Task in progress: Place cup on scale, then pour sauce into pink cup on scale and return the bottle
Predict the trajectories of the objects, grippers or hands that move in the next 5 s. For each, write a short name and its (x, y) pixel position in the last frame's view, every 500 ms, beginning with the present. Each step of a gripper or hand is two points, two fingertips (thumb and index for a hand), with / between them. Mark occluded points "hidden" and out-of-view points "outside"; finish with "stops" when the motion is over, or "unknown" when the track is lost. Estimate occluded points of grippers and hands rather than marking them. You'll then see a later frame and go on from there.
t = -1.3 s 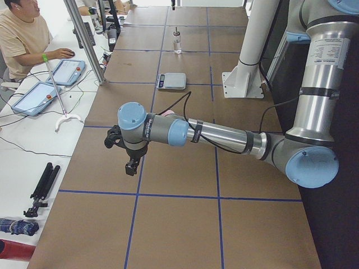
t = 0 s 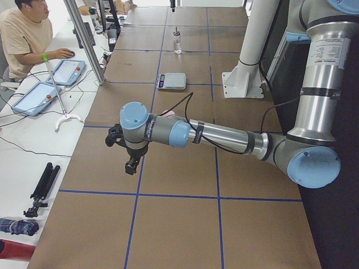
pink cup: (169, 119) (169, 119) (169, 119) (169, 119) (169, 119) (169, 119) (169, 119) (169, 119) (170, 106) (170, 93) (171, 81)
robot's left gripper: (134, 171)/(144, 154) (132, 168)/(143, 151) (132, 166)/(143, 149) (145, 136)/(153, 121) (163, 122)/(167, 109) (166, 124)/(169, 112) (167, 125)/(170, 114) (168, 125)/(171, 116) (169, 122)/(170, 120) (168, 105)/(168, 105) (173, 82)/(173, 82)
robot's right gripper: (175, 14)/(173, 10) (175, 16)/(174, 12) (171, 18)/(170, 15) (171, 21)/(171, 18) (171, 22)/(171, 19) (171, 21)/(171, 18) (171, 21)/(171, 18) (171, 21)/(171, 18) (171, 21)/(171, 18) (170, 21)/(170, 18) (167, 20)/(167, 18)

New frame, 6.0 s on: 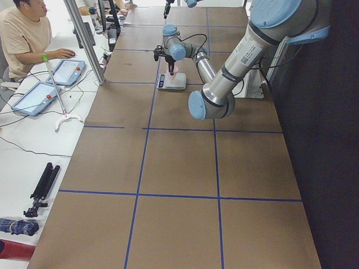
robot's left gripper: (173, 75)/(173, 75) (175, 76)/(175, 76) (175, 78)/(175, 73) (173, 72)/(174, 65) (167, 85)/(169, 77) (153, 108)/(158, 100) (151, 112)/(156, 103) (151, 111)/(156, 101) stops
robot's right gripper: (166, 20)/(166, 17) (166, 20)/(166, 17) (166, 20)/(166, 17) (167, 20)/(166, 17) (169, 19)/(168, 16) (179, 17)/(177, 15) (184, 17)/(182, 15) (188, 27)/(186, 25) (191, 38)/(189, 34) (190, 42)/(187, 37) (186, 42)/(185, 37)

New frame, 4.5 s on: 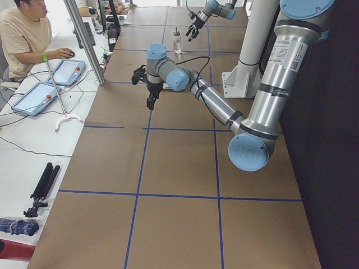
hand on the left: (70, 53)/(75, 53) (70, 53)/(75, 53) (70, 53)/(75, 53) (70, 53)/(75, 53) (70, 53)/(75, 53) (70, 53)/(75, 53) (70, 53)/(75, 53) (70, 53)/(75, 53) (45, 31)/(48, 28) (29, 20)/(31, 14) (27, 21)/(28, 16)
robot's right gripper: (190, 42)/(187, 37) (186, 42)/(185, 37) (183, 43)/(183, 38) (182, 46)/(182, 41) (181, 47)/(181, 41) (179, 49)/(180, 43) (179, 49)/(179, 44) stops

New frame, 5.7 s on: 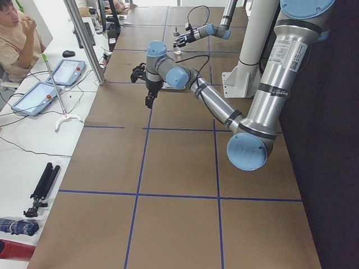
clear glass sauce bottle: (177, 42) (177, 41) (176, 37) (175, 39) (174, 43) (172, 46) (169, 45) (168, 44) (169, 47) (169, 49) (168, 50)
hand on the left: (23, 23)/(24, 19) (55, 39)/(59, 41) (67, 50)/(72, 51) (70, 52)/(75, 53) stops
robot's right gripper: (174, 47)/(175, 43) (174, 46)/(175, 43) (173, 42)/(173, 38) (174, 45)/(173, 42) (172, 49)/(171, 44) (171, 54)/(169, 49) (166, 54)/(165, 47) (166, 52)/(164, 43) (168, 54)/(165, 45) stops

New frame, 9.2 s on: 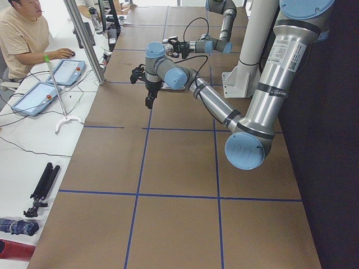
clear glass sauce bottle: (167, 49) (169, 46) (171, 44) (173, 43) stops
robot's left gripper: (150, 109)/(155, 98) (150, 108)/(155, 98) (150, 107)/(155, 97) (150, 107)/(154, 96) (150, 106)/(154, 96) (150, 104)/(154, 94) (151, 103)/(155, 93) stops
robot's right gripper: (165, 52)/(164, 44) (166, 55)/(165, 45) (169, 52)/(168, 44) (171, 50)/(170, 43) (172, 49)/(172, 43) (172, 48)/(172, 43) (172, 48)/(172, 43) stops

